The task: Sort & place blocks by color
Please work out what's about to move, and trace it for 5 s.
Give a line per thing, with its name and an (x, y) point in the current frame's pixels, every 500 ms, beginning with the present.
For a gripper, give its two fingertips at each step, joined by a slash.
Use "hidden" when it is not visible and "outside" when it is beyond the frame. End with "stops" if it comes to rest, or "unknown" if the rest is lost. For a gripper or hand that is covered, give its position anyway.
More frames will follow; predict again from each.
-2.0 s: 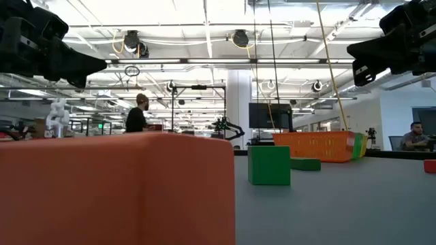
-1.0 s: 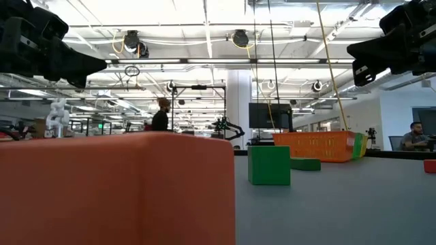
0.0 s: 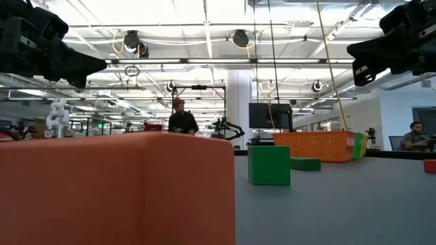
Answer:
robot's right gripper: (352, 54)/(352, 54) (352, 54)/(352, 54) (352, 54)/(352, 54) (352, 54)/(352, 54) (352, 54)/(352, 54) (351, 45)/(351, 45) (337, 59)/(336, 60) (303, 63)/(301, 69) (333, 83)/(332, 90) (429, 113)/outside outside

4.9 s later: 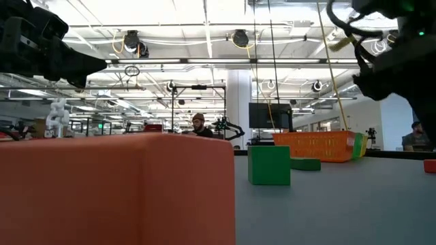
small red block: (433, 166) (433, 166) hidden hidden (330, 94) (323, 98) (332, 106) (339, 116) (342, 122) stops
robot's right gripper: outside outside outside outside (328, 91)/(333, 95) (309, 90)/(315, 88) (325, 104)/(332, 102) (332, 114)/(338, 112) (333, 120)/(339, 118) stops

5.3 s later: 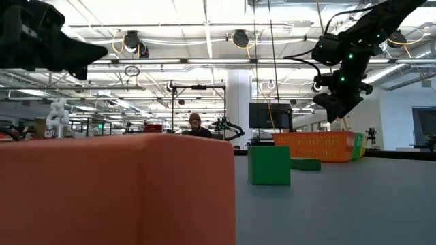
robot's left gripper: (107, 48)/(106, 47) (107, 17)/(107, 16) (146, 49)/(147, 47) (181, 102)/(181, 105) (174, 124)/(172, 124) (166, 146)/(159, 148) (168, 162)/(160, 164) (174, 154)/(169, 154) (158, 140)/(154, 140) (173, 153)/(163, 157) (183, 160)/(180, 162)
robot's right gripper: (331, 121)/(341, 117) (302, 109)/(311, 112) (259, 68)/(264, 75) (266, 74)/(269, 82) (290, 90)/(288, 98) (284, 82)/(281, 92) (280, 74)/(277, 86) stops

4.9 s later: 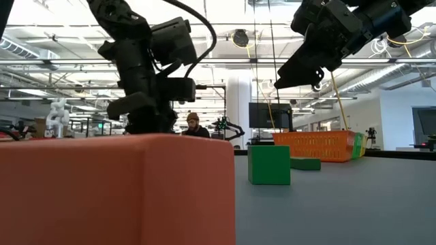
long flat red block: hidden (228, 131) (255, 97) (261, 58) (262, 49) (262, 63) (296, 91) (330, 110) hidden hidden hidden
robot's left gripper: (172, 163)/(168, 165) (219, 136)/(219, 136) (243, 108)/(245, 105) (250, 72)/(252, 66) (255, 57)/(257, 51) (241, 83)/(249, 72) (204, 66)/(211, 59) (199, 67)/(204, 61) stops
robot's right gripper: (279, 74)/(276, 85) (269, 72)/(269, 83) (251, 37)/(250, 49) (254, 29)/(252, 44) (256, 35)/(255, 48) (257, 57)/(258, 60) (290, 85)/(296, 83) (328, 115)/(334, 112) (322, 120)/(339, 115) (281, 68)/(287, 81) (291, 67)/(285, 88)

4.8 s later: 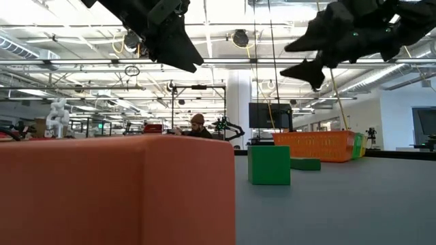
flat green block: (298, 163) (298, 163) (298, 163) (299, 164) (296, 155) (291, 104) (304, 86) (325, 113) hidden hidden hidden
robot's right gripper: (285, 51)/(281, 74) (281, 81)/(279, 95) (278, 135)/(293, 138) (291, 168)/(304, 163) (297, 164)/(300, 161) (285, 95)/(288, 95) (305, 81)/(308, 80) (329, 121)/(332, 119) (324, 128)/(333, 122) (276, 83)/(283, 89) (271, 62)/(265, 76)

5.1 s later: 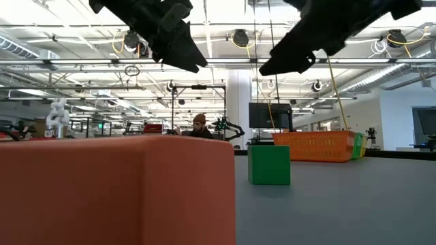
green cube: (269, 165) (269, 165) (269, 165) (269, 165) (264, 164) (260, 164) (265, 166) (268, 167) (267, 156) (266, 128) (265, 105)
robot's right gripper: (270, 57)/(262, 73) (277, 86)/(261, 106) (274, 131)/(258, 146) (268, 133)/(257, 144) (268, 144)/(260, 147) (266, 142)/(263, 143) (261, 107)/(251, 116) (290, 107)/(261, 131) (264, 162)/(237, 158) (258, 182)/(247, 174) (254, 83)/(252, 82)

